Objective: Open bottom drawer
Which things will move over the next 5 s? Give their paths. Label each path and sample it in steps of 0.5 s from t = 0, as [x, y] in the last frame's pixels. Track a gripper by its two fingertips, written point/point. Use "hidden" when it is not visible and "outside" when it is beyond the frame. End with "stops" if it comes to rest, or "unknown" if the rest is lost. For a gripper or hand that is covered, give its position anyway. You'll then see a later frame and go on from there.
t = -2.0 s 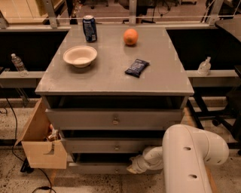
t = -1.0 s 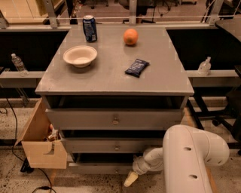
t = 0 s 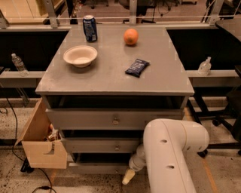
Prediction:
robot gripper: [124, 183]/[133, 155] [124, 186]/[133, 157] [124, 189]/[134, 159] [124, 190]/[135, 160] [125, 191]/[136, 160] [125, 191]/[136, 160] [125, 191]/[136, 160] [125, 190]/[136, 160] [125, 188]/[136, 161] [127, 179]/[135, 162] [129, 176]/[135, 163]

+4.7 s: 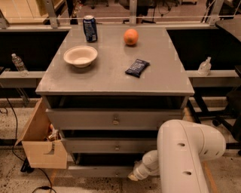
robot gripper: [128, 176]/[135, 163] [129, 176]/[135, 163] [129, 175]/[135, 163] [129, 174]/[134, 163] [129, 174]/[134, 163] [129, 174]/[134, 163] [127, 183]/[135, 162] [125, 191]/[136, 162] [127, 190]/[135, 160] [129, 190]/[134, 159] [130, 190]/[133, 158]

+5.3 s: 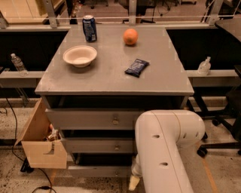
robot gripper: [131, 189]/[133, 158] [131, 182]/[133, 160] [131, 174]/[132, 163] [131, 173]/[132, 163] [131, 174]/[132, 165] [131, 174]/[132, 165] [131, 174]/[132, 165] [131, 174]/[132, 165] [131, 174]/[132, 165] [132, 180]/[133, 163] [133, 191]/[135, 160]

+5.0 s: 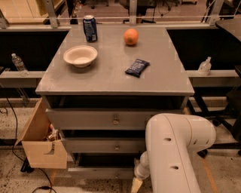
robot gripper: [133, 191]/[135, 160] [133, 191]/[134, 160] [131, 188]/[133, 162] [131, 180]/[132, 165] [131, 176]/[132, 166] [131, 176]/[132, 166] [131, 176]/[132, 166] [131, 177]/[132, 166] [131, 180]/[132, 166] [130, 183]/[132, 166] [131, 191]/[133, 166]

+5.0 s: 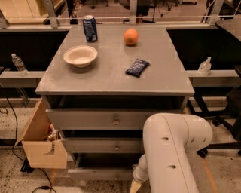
robot gripper: [131, 191]/[133, 166] [133, 191]/[135, 160] [134, 191]/[137, 156] [133, 184]/[135, 161] [133, 175]/[133, 167] [135, 171]/[135, 169] [135, 168]/[135, 166] [136, 167]/[136, 165] stops

